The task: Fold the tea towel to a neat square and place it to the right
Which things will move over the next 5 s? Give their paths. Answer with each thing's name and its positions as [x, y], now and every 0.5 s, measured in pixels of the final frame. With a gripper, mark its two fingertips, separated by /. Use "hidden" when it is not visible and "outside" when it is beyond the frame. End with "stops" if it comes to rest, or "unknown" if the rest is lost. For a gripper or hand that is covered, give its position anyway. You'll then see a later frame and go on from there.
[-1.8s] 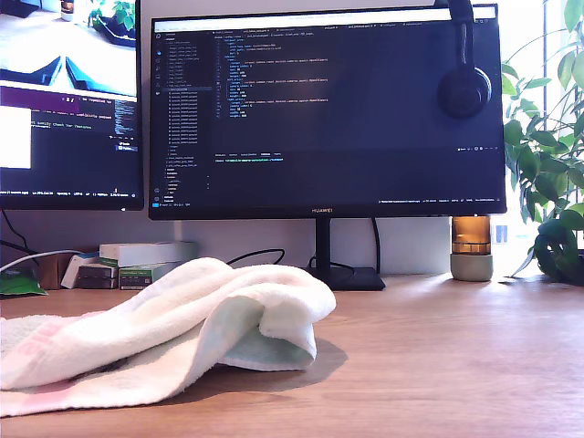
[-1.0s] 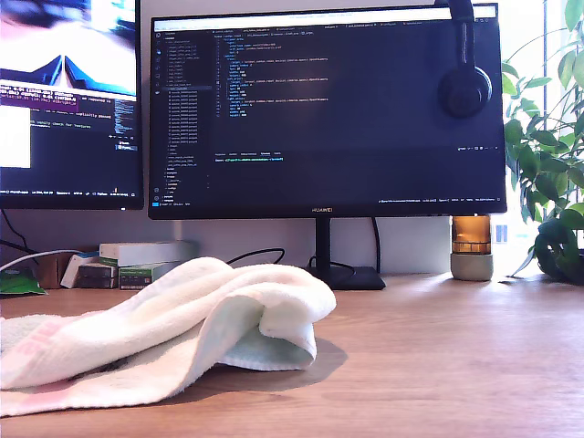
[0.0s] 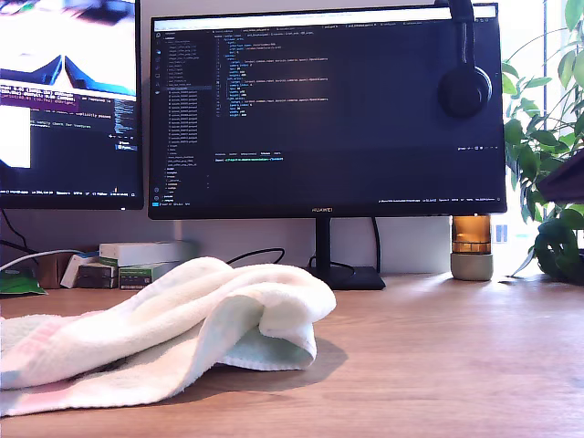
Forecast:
pastel striped tea towel: [170, 335] [170, 335] [170, 335] [167, 328] [165, 321] [164, 319] [164, 317] [158, 314] [149, 312] [135, 325] [152, 336]
left gripper: [18, 190]/[24, 184] [33, 240]/[47, 229] [47, 320]/[72, 305] [105, 280]/[120, 267] [162, 239]/[168, 229] [175, 231]/[179, 222] [158, 221]/[162, 214] [145, 222]/[151, 214] [135, 224]/[141, 217] [126, 244]/[133, 236] [108, 257]/[119, 250]
right gripper: [547, 200]/[537, 186] [488, 224]/[479, 214] [478, 235]/[468, 224] [420, 243]/[409, 230] [361, 250]/[350, 237] [290, 281]/[280, 268] [149, 287]/[141, 276] [112, 354]/[104, 342] [107, 405]/[99, 393] [137, 417]/[128, 406] [234, 407]/[226, 397]

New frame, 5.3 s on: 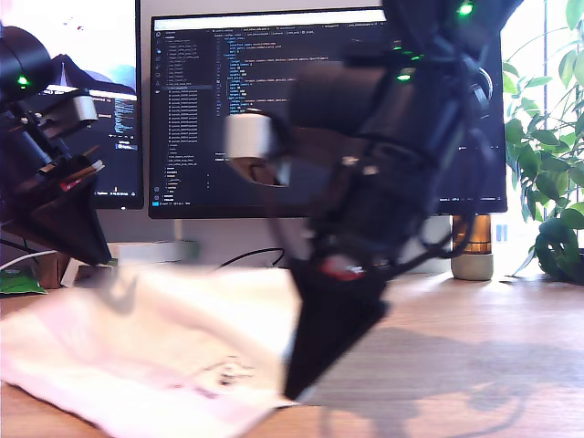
pastel striped tea towel: [162, 343] [218, 354] [272, 349] [272, 349] [272, 349] [272, 349] [272, 349] [272, 349] [272, 349] [275, 349] [280, 349]
left gripper: [97, 266]/[110, 258] [113, 231]/[126, 222] [120, 193]/[127, 185] [137, 167]/[142, 159] outside outside [44, 283]/[75, 265] [58, 341]/[93, 312] [74, 409]/[112, 369] [87, 426]/[116, 392] [101, 422]/[116, 401]
right gripper: [292, 401]/[285, 391] [364, 389]/[352, 382] [426, 358]/[415, 352] [405, 292]/[398, 286] [410, 239]/[401, 229] [414, 185]/[405, 172] [438, 216]/[427, 203] [441, 236]/[428, 222] [439, 240]/[425, 225] [436, 240]/[422, 225] [432, 241]/[418, 224]

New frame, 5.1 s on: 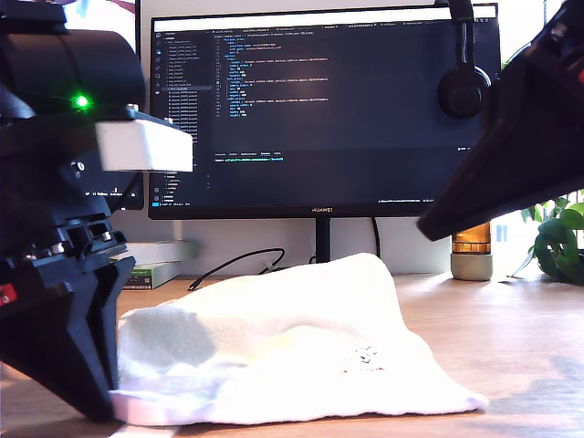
pastel striped tea towel: [281, 349] [287, 339] [287, 310] [274, 289] [272, 278] [269, 254] [265, 202] [260, 192] [260, 160] [260, 128] [259, 119]
left gripper: [104, 421]/[116, 403] [116, 351]/[125, 339] [179, 245]/[188, 237] [196, 213]/[207, 205] [182, 192]/[193, 184] [174, 157]/[183, 150] [192, 96]/[199, 90] [195, 58]/[203, 51] outside outside outside
right gripper: [432, 241]/[417, 224] [423, 273]/[407, 248] [408, 382]/[394, 349] [412, 376]/[407, 331] [418, 338]/[413, 309] [408, 249]/[402, 237] [360, 84]/[355, 75] [355, 115]/[351, 106] outside outside outside

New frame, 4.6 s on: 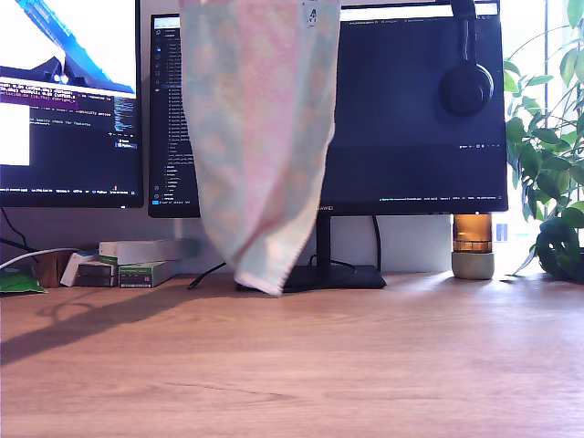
pastel striped tea towel: [260, 121] [259, 119] [267, 127] [275, 130] [282, 127] [281, 131] [277, 135] [271, 140] [274, 146] [274, 149] [270, 140]

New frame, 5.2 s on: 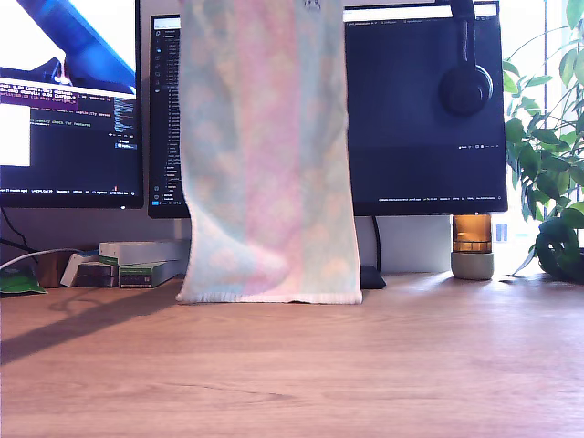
pastel striped tea towel: [266, 133] [276, 130] [257, 148] [249, 151] [249, 149] [252, 153] [262, 183] [271, 240] [279, 297] [266, 313] [273, 269]
left gripper: outside outside [153, 3]/[160, 0] outside outside outside outside outside outside [106, 203]/[114, 194] [161, 162]/[167, 155]
right gripper: outside outside outside outside outside outside [451, 36]/[442, 29] outside outside [397, 174]/[388, 164] [366, 158]/[360, 151]

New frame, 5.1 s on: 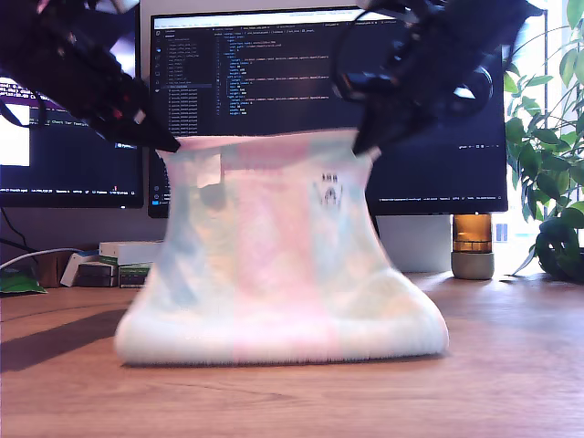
pastel striped tea towel: [276, 259] [280, 220] [274, 142] [257, 167] [260, 188] [262, 209] [274, 233] [283, 260] [281, 279] [301, 325] [301, 323]
left gripper: [174, 152]/[180, 145] [182, 104]/[187, 98] [173, 13]/[179, 6] [160, 66]/[166, 59] [132, 92]/[139, 85] [104, 118]/[112, 110] [80, 159]/[90, 151] [56, 205]/[69, 195] [38, 229]/[51, 218] [11, 268]/[27, 257] [5, 261]/[21, 251]
right gripper: [358, 154]/[353, 148] [336, 99]/[331, 93] outside [332, 62]/[328, 56] [365, 92]/[360, 84] [398, 121]/[392, 113] [461, 158]/[452, 150] outside outside outside outside

